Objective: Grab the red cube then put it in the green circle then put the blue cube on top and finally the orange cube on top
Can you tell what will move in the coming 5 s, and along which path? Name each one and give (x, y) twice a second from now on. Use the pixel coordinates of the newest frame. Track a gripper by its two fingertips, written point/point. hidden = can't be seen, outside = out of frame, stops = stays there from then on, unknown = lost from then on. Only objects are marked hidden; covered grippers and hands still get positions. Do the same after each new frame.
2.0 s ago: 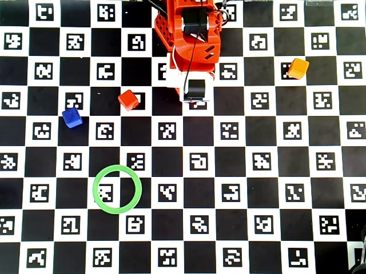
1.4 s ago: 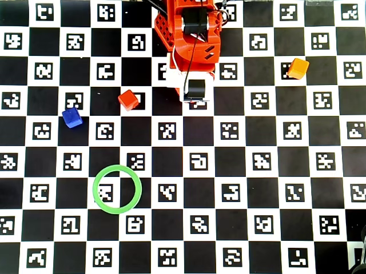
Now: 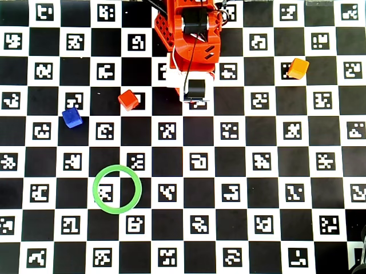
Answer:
red robot gripper: (193, 101)/(193, 95) (193, 101)/(193, 95) (194, 101)/(193, 94) (195, 99)/(193, 92) (188, 102)/(188, 91) (167, 120)/(172, 94) (132, 121)/(146, 95) (107, 115)/(130, 91) (110, 114)/(131, 92) (113, 113)/(132, 93) (116, 112)/(133, 94)

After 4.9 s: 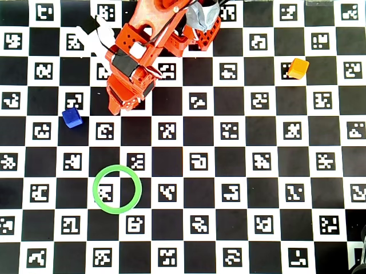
red cube: (128, 100) (128, 100) (127, 100) (123, 99) (116, 104) hidden hidden hidden hidden hidden hidden
red robot gripper: (115, 113)/(133, 94) (120, 109)/(133, 94) (120, 108)/(132, 94) (117, 107)/(129, 93) (111, 119)/(121, 103) (118, 151)/(121, 133) (125, 182)/(122, 162) (122, 194)/(120, 174) (118, 199)/(118, 179) stops

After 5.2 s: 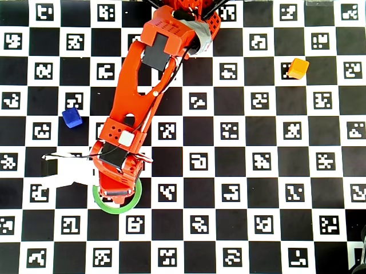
red robot gripper: (119, 199)/(118, 179) (117, 204)/(117, 178) (114, 215)/(117, 178) (114, 215)/(116, 177) (113, 213)/(116, 174) (107, 200)/(113, 161) (81, 165)/(98, 132) (42, 132)/(73, 110) (31, 121)/(65, 103) (40, 123)/(73, 106) (48, 124)/(80, 107)

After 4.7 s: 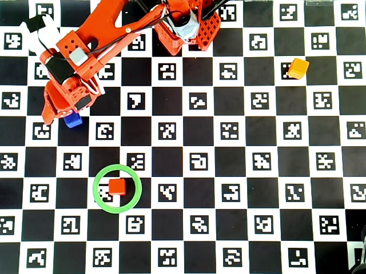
blue cube: (72, 118) (72, 118) (72, 118) (72, 118) (72, 118) (76, 115) (78, 120) (88, 140) (115, 163) (127, 178) hidden
red robot gripper: (47, 123)/(78, 107) (48, 124)/(81, 107) (49, 127)/(83, 109) (51, 126)/(83, 109) (60, 122)/(83, 109) (67, 119)/(85, 110) (68, 125)/(85, 115) (80, 148)/(94, 134) (112, 174)/(116, 154) (129, 189)/(125, 169) (124, 196)/(121, 175)

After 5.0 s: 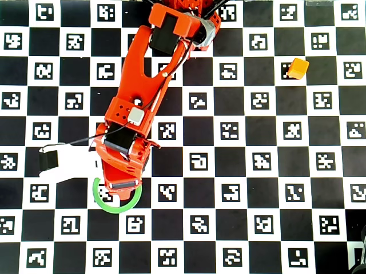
red robot gripper: (124, 196)/(121, 175) (120, 195)/(118, 175) (116, 195)/(117, 175) (116, 195)/(117, 175) (115, 205)/(117, 175) (113, 223)/(117, 175) (119, 212)/(120, 164) (141, 195)/(143, 146) (190, 168)/(194, 116) (250, 129)/(239, 89) (309, 90)/(284, 62)

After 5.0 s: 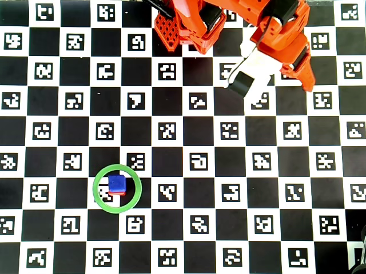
orange cube: (298, 68) (298, 68) (298, 68) (298, 68) (298, 68) hidden hidden hidden hidden hidden (190, 143)
red robot gripper: (309, 90)/(284, 62) (315, 85)/(287, 63) (318, 81)/(289, 63) (316, 80)/(289, 64) (316, 79)/(289, 64) (315, 78)/(290, 65) (313, 79)/(292, 67) (311, 79)/(293, 68) (300, 90)/(283, 77) (257, 117)/(240, 103) (199, 151)/(184, 135)

